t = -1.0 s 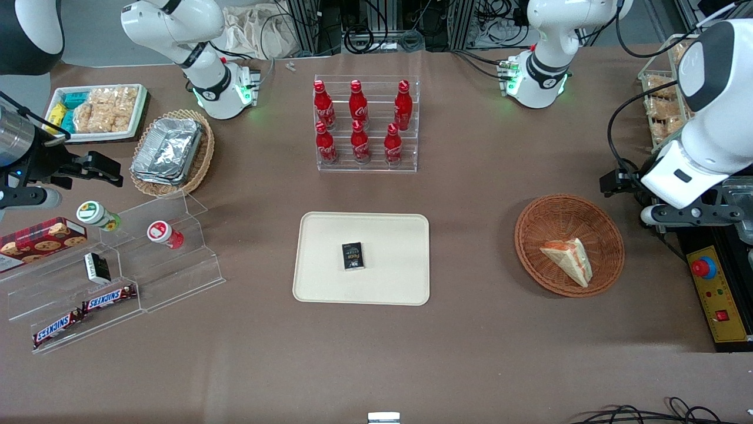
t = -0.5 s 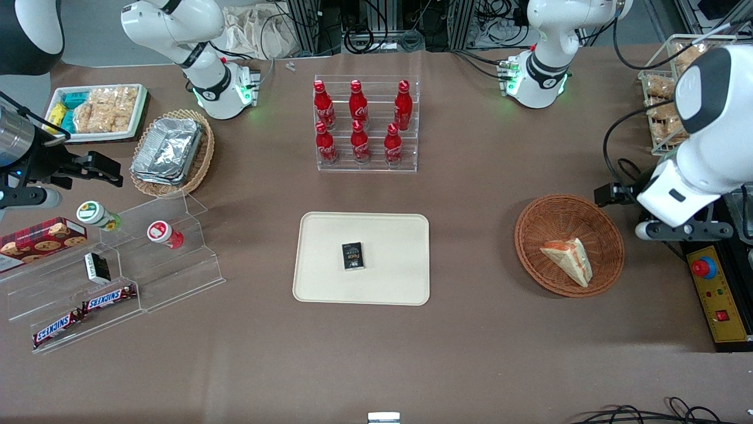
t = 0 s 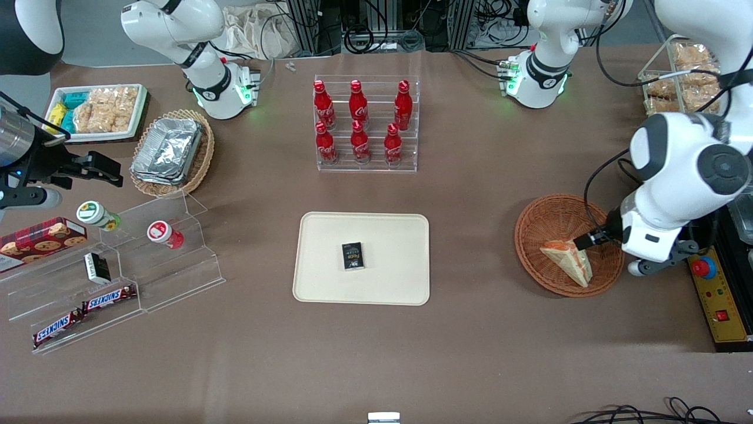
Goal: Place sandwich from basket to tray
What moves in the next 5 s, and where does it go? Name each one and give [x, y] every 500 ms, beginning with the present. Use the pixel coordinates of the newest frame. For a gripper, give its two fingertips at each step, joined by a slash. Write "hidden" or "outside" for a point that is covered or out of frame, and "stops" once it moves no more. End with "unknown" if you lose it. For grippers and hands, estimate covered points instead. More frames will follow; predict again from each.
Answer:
wrapped triangular sandwich: [568, 259] [568, 259] [568, 259] [569, 259] [569, 258] [572, 264] [554, 254] hidden hidden hidden [409, 269]
gripper: [582, 251]/[615, 236] [576, 255]/[602, 236] [570, 259]/[594, 239] [562, 257]/[585, 238] [573, 260]/[583, 247] [576, 265]/[582, 257] [560, 252]/[566, 248] [456, 247]/[462, 246] [418, 260]/[423, 259] [405, 267]/[422, 266] [425, 266]/[460, 259]

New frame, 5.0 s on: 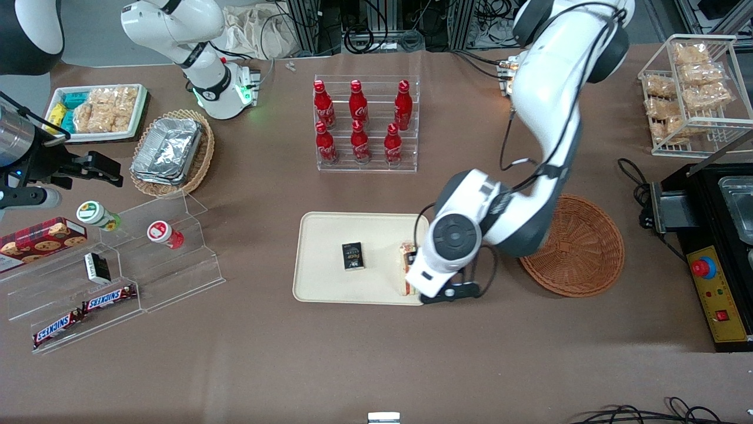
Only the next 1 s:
gripper: [421, 266]/[457, 260] [503, 238]/[545, 231] [585, 194]/[631, 193]

